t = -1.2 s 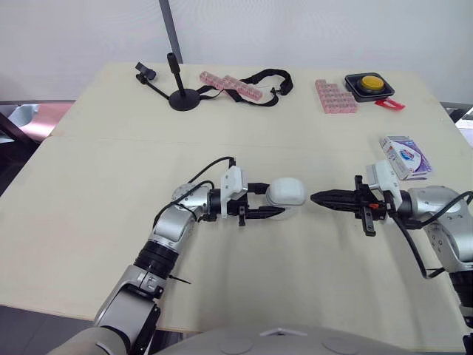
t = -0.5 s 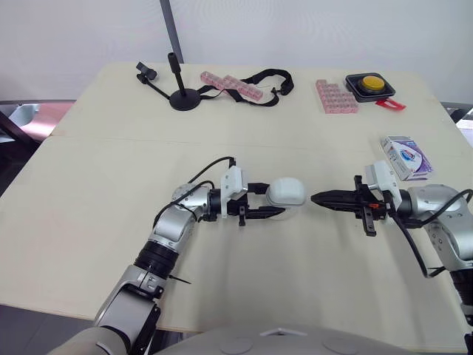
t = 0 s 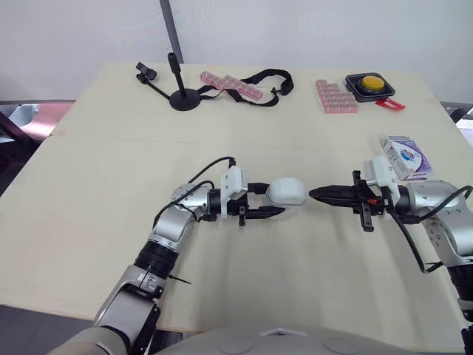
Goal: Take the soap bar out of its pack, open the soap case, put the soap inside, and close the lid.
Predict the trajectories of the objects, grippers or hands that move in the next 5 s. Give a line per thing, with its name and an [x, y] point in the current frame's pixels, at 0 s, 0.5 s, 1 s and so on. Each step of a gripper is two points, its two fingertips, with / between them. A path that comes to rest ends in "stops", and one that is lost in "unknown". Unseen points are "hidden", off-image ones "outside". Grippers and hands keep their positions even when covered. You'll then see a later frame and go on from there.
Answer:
white soap case: [285, 197] [285, 197] [285, 197] [285, 197] [285, 197] [285, 197] [284, 197] [284, 197] [278, 203] [271, 209] [267, 227]
left gripper: [285, 209]/[284, 190] [285, 209]/[283, 190] [285, 209]/[284, 190] [286, 209]/[284, 189] [286, 209]/[285, 189] [286, 209]/[285, 189] [286, 209]/[284, 189] [285, 209]/[283, 189] [280, 211]/[278, 196] [274, 213]/[271, 205] [272, 223]/[269, 223]
right gripper: [309, 195]/[309, 192] [305, 193]/[305, 191] [295, 190]/[295, 188] [286, 187]/[286, 185] [284, 183]/[284, 181] [285, 183]/[285, 181] [284, 184]/[284, 182] [281, 185]/[281, 183] [296, 206]/[296, 188] [315, 232]/[315, 194] [316, 236]/[316, 195]

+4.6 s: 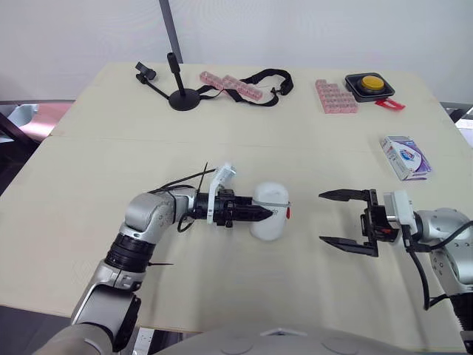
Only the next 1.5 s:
white soap case: [270, 211] [267, 226] [266, 224] [262, 224]
left gripper: [273, 214]/[270, 207] [273, 224]/[270, 224] [270, 225]/[264, 220] [244, 223]/[233, 205]
right gripper: [319, 237]/[319, 195] [315, 236]/[315, 195] [314, 234]/[315, 194] [315, 229]/[318, 191]

